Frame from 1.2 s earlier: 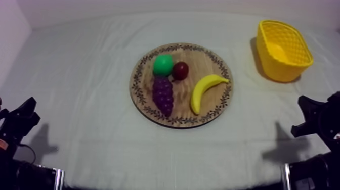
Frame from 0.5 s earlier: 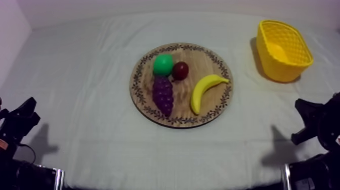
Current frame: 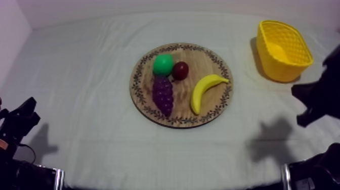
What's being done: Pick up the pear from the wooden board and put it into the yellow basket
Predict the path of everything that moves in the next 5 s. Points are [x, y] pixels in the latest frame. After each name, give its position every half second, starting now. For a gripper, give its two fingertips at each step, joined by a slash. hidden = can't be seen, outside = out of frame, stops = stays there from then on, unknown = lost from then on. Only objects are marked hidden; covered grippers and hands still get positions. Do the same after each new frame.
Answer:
green pear: [163, 65] [163, 65] [163, 65] [163, 65] [163, 65] [164, 66] [166, 66] [181, 46] [221, 5] [279, 7] [286, 32]
dark red round fruit: [180, 71] [180, 71] [180, 71] [180, 71] [180, 71] [181, 72] [183, 74] [178, 72] [163, 68] [163, 68] [173, 64]
robot's right gripper: [292, 88]/[292, 88] [258, 44]/[258, 44] [182, 21]/[182, 21] [151, 40]/[170, 35] [152, 46]/[180, 39] [154, 62]/[179, 54] [157, 66]/[176, 60] [164, 47]/[184, 41] [213, 1]/outside [274, 3]/[293, 7] [275, 31]/[293, 33]

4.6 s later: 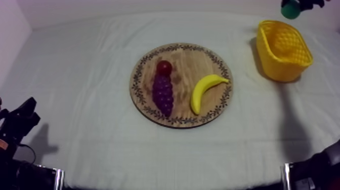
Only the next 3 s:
green pear: [291, 9] [285, 38] [290, 61] [288, 61] stops
dark red round fruit: [164, 68] [175, 63] [162, 66] [167, 65] [171, 64] [167, 64] [160, 65]
robot's right gripper: [281, 7]/[299, 10] [273, 37]/[291, 39] [274, 29]/[296, 32] [293, 5]/[305, 8] [326, 22]/[327, 22] [316, 82]/[316, 82] [309, 97]/[309, 97]

